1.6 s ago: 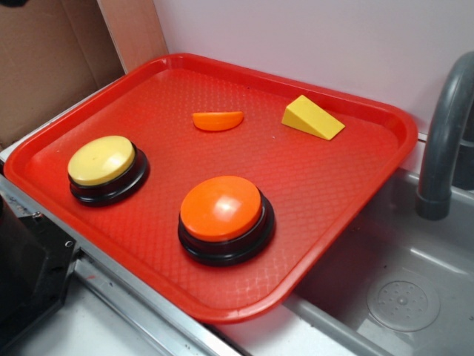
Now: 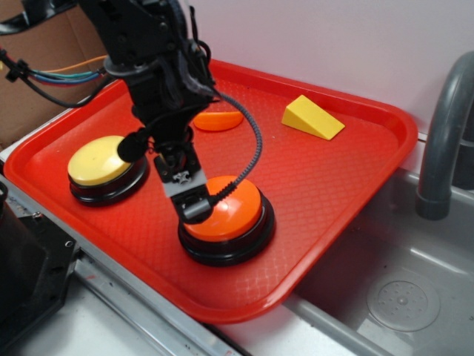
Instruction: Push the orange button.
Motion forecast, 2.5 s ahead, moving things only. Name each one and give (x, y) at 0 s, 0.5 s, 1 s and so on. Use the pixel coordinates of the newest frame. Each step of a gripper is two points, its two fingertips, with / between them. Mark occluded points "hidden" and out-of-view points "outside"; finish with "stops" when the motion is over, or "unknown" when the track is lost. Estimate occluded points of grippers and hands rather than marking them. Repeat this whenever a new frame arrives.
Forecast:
orange button with black base: (226, 220) (226, 220) (188, 219) (170, 218) stops
robot's right gripper: (187, 163)/(205, 211) (196, 180)/(217, 223) (221, 186)/(247, 226) (165, 124)/(190, 164) (125, 105)/(153, 138) (58, 92)/(96, 114)

